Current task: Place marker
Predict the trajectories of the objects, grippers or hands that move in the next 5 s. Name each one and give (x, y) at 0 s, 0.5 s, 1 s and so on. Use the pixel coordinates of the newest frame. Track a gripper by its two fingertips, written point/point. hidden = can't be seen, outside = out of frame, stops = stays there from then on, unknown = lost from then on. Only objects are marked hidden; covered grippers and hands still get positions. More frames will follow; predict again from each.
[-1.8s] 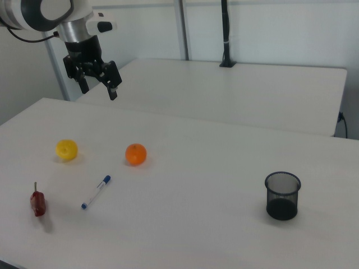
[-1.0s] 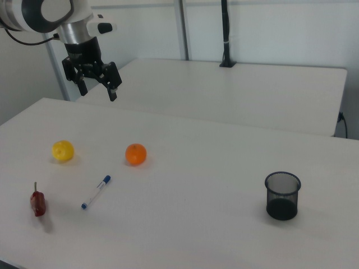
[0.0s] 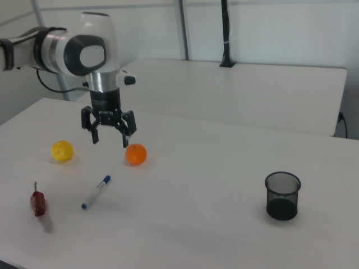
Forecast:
white marker with blue cap: (96, 192) (96, 192) (96, 192) (96, 192) (96, 192) (99, 188) (102, 182) (107, 169) (118, 141) (147, 134) (176, 127)
gripper: (126, 146)/(98, 143) (123, 171)/(96, 168) (127, 185)/(101, 183) (119, 185)/(94, 184) (113, 186)/(92, 185) (106, 187)/(101, 187) (107, 185)/(102, 185) (113, 165)/(109, 164) (123, 136)/(119, 136) (141, 125)/(137, 125) (176, 115)/(171, 114)

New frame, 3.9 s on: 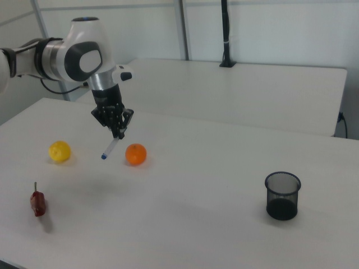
white marker with blue cap: (114, 142) (144, 135) (173, 128) (203, 122) (237, 128) (272, 134) (289, 148) (294, 165) (288, 179) (285, 187) (284, 188)
gripper: (122, 139)/(118, 138) (139, 126)/(135, 125) (172, 116)/(168, 115) (212, 112)/(208, 111) (246, 113)/(241, 112) (282, 119)/(277, 118) (302, 142)/(298, 140) (303, 154)/(299, 152) (296, 156)/(292, 154) (299, 158)/(281, 149) (300, 155)/(275, 143)

